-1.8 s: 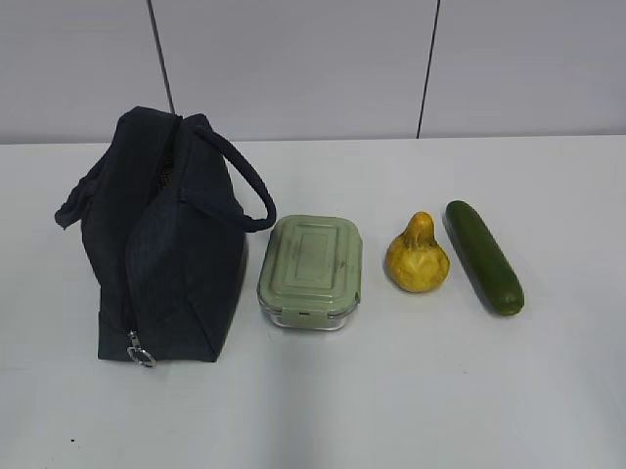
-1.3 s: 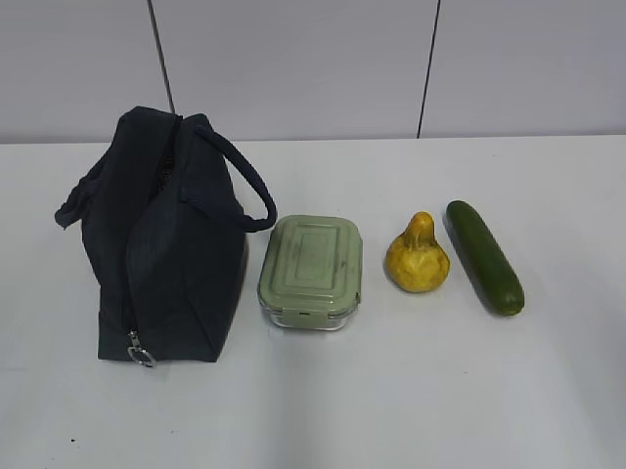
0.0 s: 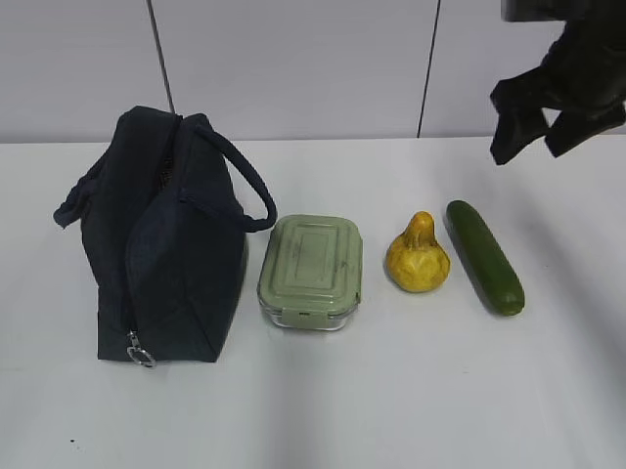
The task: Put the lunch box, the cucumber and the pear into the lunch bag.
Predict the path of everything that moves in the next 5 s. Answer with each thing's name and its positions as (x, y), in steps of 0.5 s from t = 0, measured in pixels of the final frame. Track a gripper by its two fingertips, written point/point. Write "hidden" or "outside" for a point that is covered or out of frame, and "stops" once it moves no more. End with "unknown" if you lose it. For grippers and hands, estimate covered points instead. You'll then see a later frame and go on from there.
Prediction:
dark blue lunch bag: (164, 237) (164, 237) (164, 237) (164, 237) (164, 237) (164, 237) (164, 237) (164, 237) (169, 237) (175, 236) (179, 235)
green cucumber: (485, 257) (485, 257) (485, 257) (488, 228) (484, 178) (483, 98) (471, 69) (455, 58) (393, 61) (311, 92) (228, 131)
robot's left gripper: outside outside outside outside outside outside outside outside/(24, 170) (105, 218)/(133, 214) (121, 230)/(121, 230) (131, 219)/(131, 219)
robot's right gripper: (498, 158)/(546, 151) (455, 226)/(498, 221) (459, 254)/(501, 247) (463, 255)/(493, 250) (453, 172)/(482, 168) (449, 87)/(481, 88) (435, 42)/(467, 48) (420, 34)/(451, 44) (376, 24)/(406, 38) (202, 42)/(238, 62) (112, 61)/(143, 91)

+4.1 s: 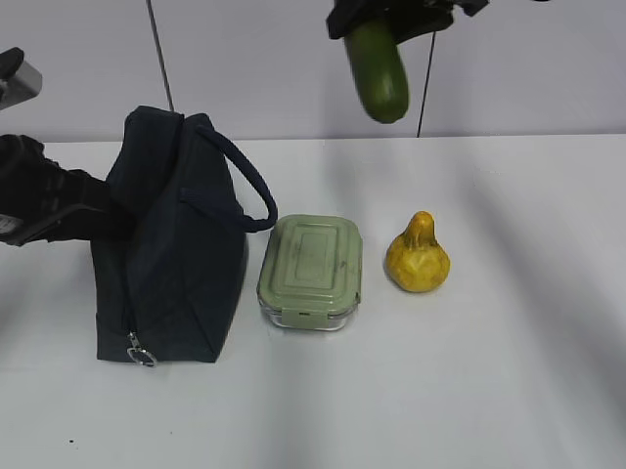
dark blue lunch bag: (171, 237) (176, 236) (180, 235) stops
yellow pear: (418, 255) (418, 255) (418, 255) (418, 255) (418, 255) (418, 255) (418, 255) (418, 255) (418, 255) (418, 255) (384, 204)
green cucumber: (375, 63) (291, 102) (208, 141) (196, 180) hidden hidden hidden hidden hidden hidden hidden
robot's left gripper: (110, 228)/(131, 226) (122, 229)/(122, 229) (131, 219)/(132, 219) stops
robot's right gripper: (343, 30)/(374, 43) (167, 45)/(203, 69) (117, 88)/(148, 114) (184, 169)/(217, 177) (165, 147)/(215, 160) (269, 75)/(317, 67) (351, 79)/(395, 58) (417, 179)/(455, 153) (419, 221)/(456, 205) (402, 244)/(436, 229) (411, 241)/(426, 234)

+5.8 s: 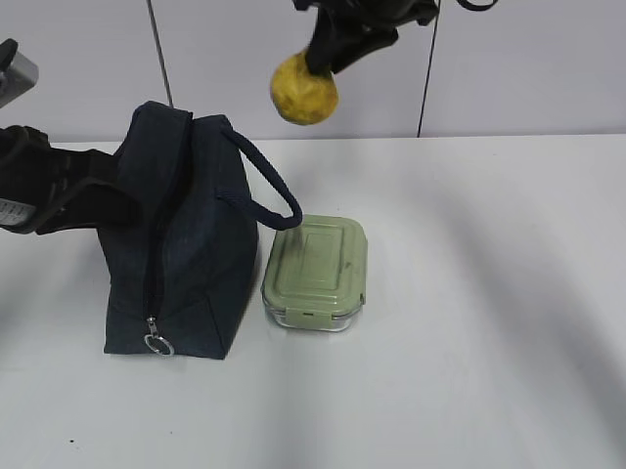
yellow pear: (305, 84) (214, 108) (193, 168) (200, 176) hidden hidden hidden hidden hidden hidden hidden
robot's right gripper: (315, 64)/(330, 65) (199, 74)/(215, 79) (213, 148)/(229, 149) (174, 111)/(217, 119) (251, 83)/(292, 78) (314, 70)/(353, 67) (383, 107)/(416, 118) (365, 194)/(393, 208) (373, 255)/(397, 274) (359, 243)/(381, 263) (339, 239)/(370, 260)

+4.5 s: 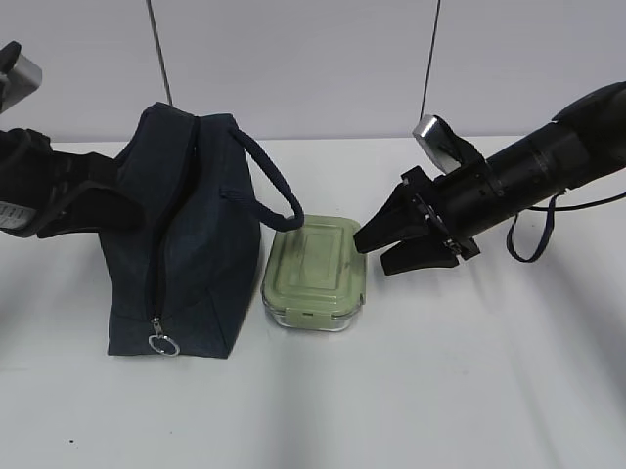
green-lidded lunch box: (315, 273) (315, 273) (313, 273) (308, 273) (313, 272) (331, 261) (352, 235) (362, 168) (322, 83) (205, 62) (189, 118)
robot's right gripper: (359, 243)/(381, 263) (339, 239)/(370, 260) (333, 264)/(362, 288) (323, 257)/(348, 279) (325, 260)/(344, 276) (359, 248)/(375, 267) (372, 220)/(384, 241) (386, 171)/(397, 192) (371, 60)/(380, 85) (231, 43)/(246, 74) (216, 96)/(237, 116)

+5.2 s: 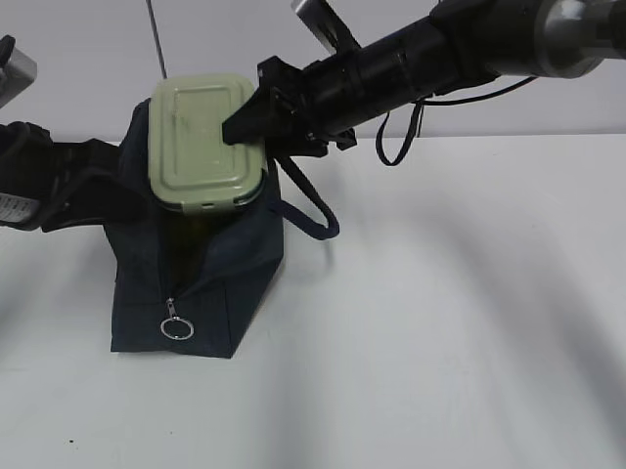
dark blue lunch bag: (193, 232) (197, 230) (200, 229) (192, 229) (191, 229) (223, 221) (261, 212) (299, 213) (319, 220) stops
green-lidded lunch box: (207, 145) (218, 179) (206, 205) (197, 229) (196, 234) (226, 230) (262, 224) (299, 226) (318, 234) stops
robot's left gripper: (140, 210)/(140, 210) (140, 206)/(141, 206) (143, 203)/(143, 203) (143, 203)/(143, 203) (143, 203)/(143, 203) (142, 202)/(142, 202) (192, 198)/(192, 198) (248, 183)/(249, 183) (275, 204)/(275, 204) stops
robot's right gripper: (229, 127)/(252, 142) (259, 176)/(285, 187) (209, 175)/(241, 189) (190, 100)/(226, 123) (251, 134)/(290, 140) (250, 172)/(255, 173) (290, 160)/(290, 160) (388, 133)/(389, 132) (366, 154)/(371, 153) (343, 150)/(380, 142) (353, 99)/(394, 93)

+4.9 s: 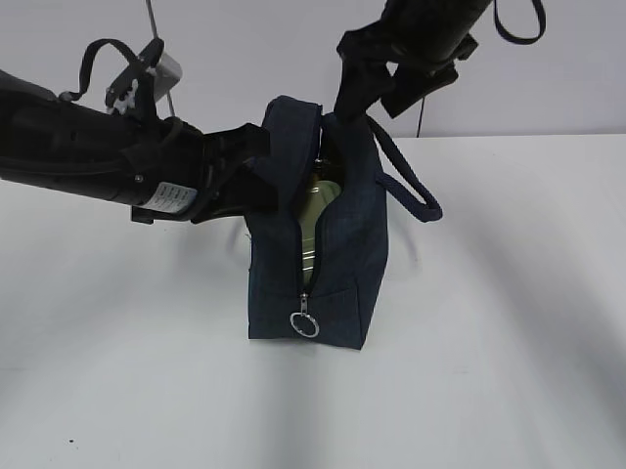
robot's left gripper: (276, 201)/(276, 201) (275, 204)/(275, 204) (274, 206)/(274, 206) (275, 207)/(275, 207) (275, 207)/(275, 207) (274, 206)/(274, 206) (275, 211)/(275, 211) (276, 214)/(276, 214) stops
robot's right gripper: (344, 121)/(383, 115) (403, 80)/(449, 69) (486, 144)/(536, 132) (501, 291)/(548, 279) (471, 270)/(499, 263) (427, 248)/(444, 251) (401, 344)/(413, 342) (395, 333)/(405, 322) (391, 324)/(398, 302) (362, 385)/(366, 359) (342, 368)/(345, 345)

